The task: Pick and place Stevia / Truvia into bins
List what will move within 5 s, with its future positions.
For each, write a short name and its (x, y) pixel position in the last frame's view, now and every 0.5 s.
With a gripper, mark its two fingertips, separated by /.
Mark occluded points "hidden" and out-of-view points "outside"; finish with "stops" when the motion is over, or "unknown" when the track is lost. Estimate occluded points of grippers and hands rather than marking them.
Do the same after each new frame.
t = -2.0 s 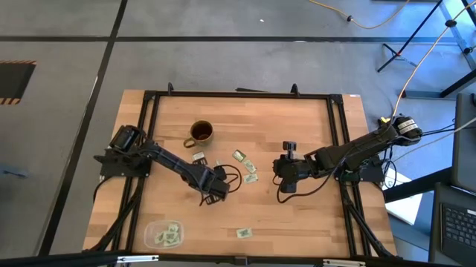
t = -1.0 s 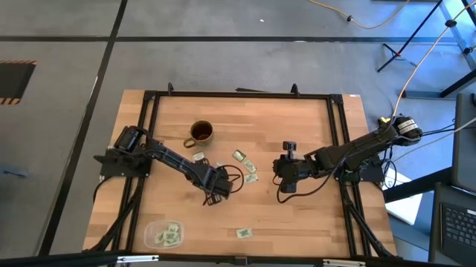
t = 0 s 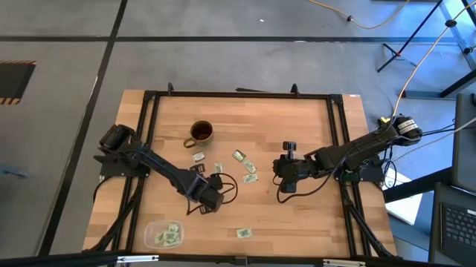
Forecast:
robot's left gripper: (210, 188)/(210, 188) (212, 186)/(214, 189) (210, 185)/(212, 190) (211, 185)/(213, 190) (210, 186)/(212, 191) (210, 186)/(211, 190) (210, 189)/(210, 189) (207, 198)/(207, 198) (185, 233)/(185, 233) (169, 240)/(169, 240) (166, 232)/(169, 234)

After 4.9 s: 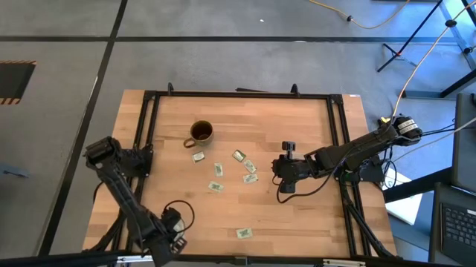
clear plastic bin: (164, 234) (164, 234) (164, 234) (164, 234) (164, 234) (164, 234) (164, 234) (164, 234) (164, 234) (173, 229) (181, 224)
robot's left gripper: (169, 234)/(171, 236) (186, 215)/(188, 218) (212, 190)/(213, 194) (218, 186)/(218, 192) (218, 187)/(218, 190) (216, 188)/(216, 189) (206, 211)/(206, 211) (182, 235)/(182, 236) (171, 236)/(172, 237) (176, 228)/(179, 232) (195, 209)/(197, 214)

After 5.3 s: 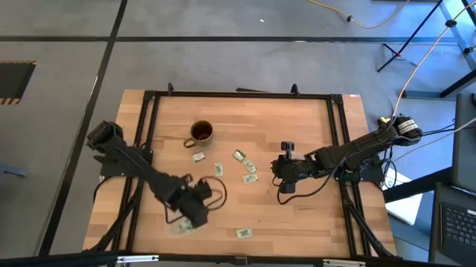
robot's left gripper: (202, 200)/(204, 204) (217, 167)/(218, 171) (219, 167)/(220, 171) (218, 170)/(219, 173) (218, 171)/(219, 173) (216, 174)/(216, 174) (201, 208)/(201, 209) (191, 226)/(192, 227) (187, 218)/(189, 221) (192, 177)/(194, 180) (192, 160)/(194, 163)

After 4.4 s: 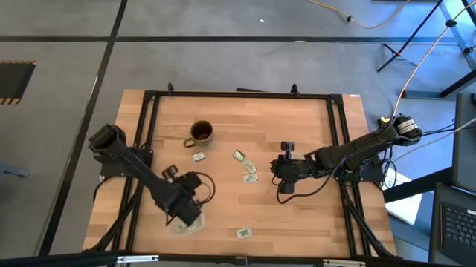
white and green sweetener packet: (199, 156) (199, 156) (199, 156) (199, 156) (199, 156) hidden hidden (210, 182) (211, 182) (212, 184) (219, 188)
robot's left gripper: (188, 183)/(190, 186) (193, 162)/(195, 165) (197, 162)/(199, 164) (202, 160)/(203, 162) (200, 158)/(202, 161) (198, 157)/(201, 160) (199, 162)/(201, 166) (208, 180)/(209, 185) (208, 183)/(208, 186) (210, 184)/(210, 185) (217, 186)/(217, 187)
robot's right gripper: (270, 168)/(271, 164) (271, 168)/(271, 164) (271, 168)/(271, 164) (271, 168)/(271, 164) (271, 168)/(271, 164) (271, 168)/(271, 164) (271, 168)/(271, 164) (271, 168)/(271, 164) (271, 168)/(271, 164) (268, 168)/(268, 164) (253, 187)/(251, 183)

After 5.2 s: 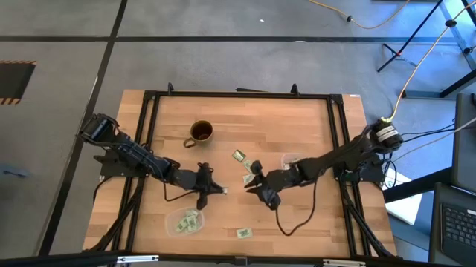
white and green sweetener packet: (223, 191) (224, 194) (225, 195) (225, 196) (225, 197) (225, 197) (225, 198) (225, 199) (227, 200) (233, 198) (255, 186)
robot's left gripper: (223, 190)/(223, 191) (225, 194)/(225, 195) (226, 194)/(226, 195) (225, 196)/(225, 197) (225, 197)/(225, 198) (225, 197)/(225, 198) (225, 199)/(225, 200) (225, 200)/(225, 200) (225, 199)/(225, 200) (228, 193)/(227, 197) (228, 187)/(228, 191)
robot's right gripper: (247, 191)/(246, 188) (238, 197)/(236, 194) (234, 196)/(233, 192) (227, 200)/(225, 197) (229, 198)/(227, 195) (230, 197)/(228, 195) (229, 198)/(227, 195) (229, 199)/(228, 197) (229, 199)/(228, 199) (235, 197)/(235, 196) (256, 194)/(256, 193)

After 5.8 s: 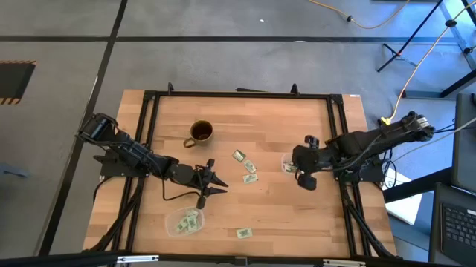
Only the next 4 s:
robot's left gripper: (228, 187)/(228, 191) (228, 187)/(227, 191) (228, 187)/(227, 191) (228, 184)/(227, 189) (229, 180)/(228, 184) (230, 169)/(231, 173) (230, 169)/(231, 174) (240, 176)/(239, 181) (244, 205)/(242, 209)
robot's right gripper: (294, 166)/(294, 166) (298, 160)/(298, 160) (300, 161)/(300, 160) (300, 164)/(301, 160) (285, 167)/(287, 163) (281, 168)/(281, 163) stops

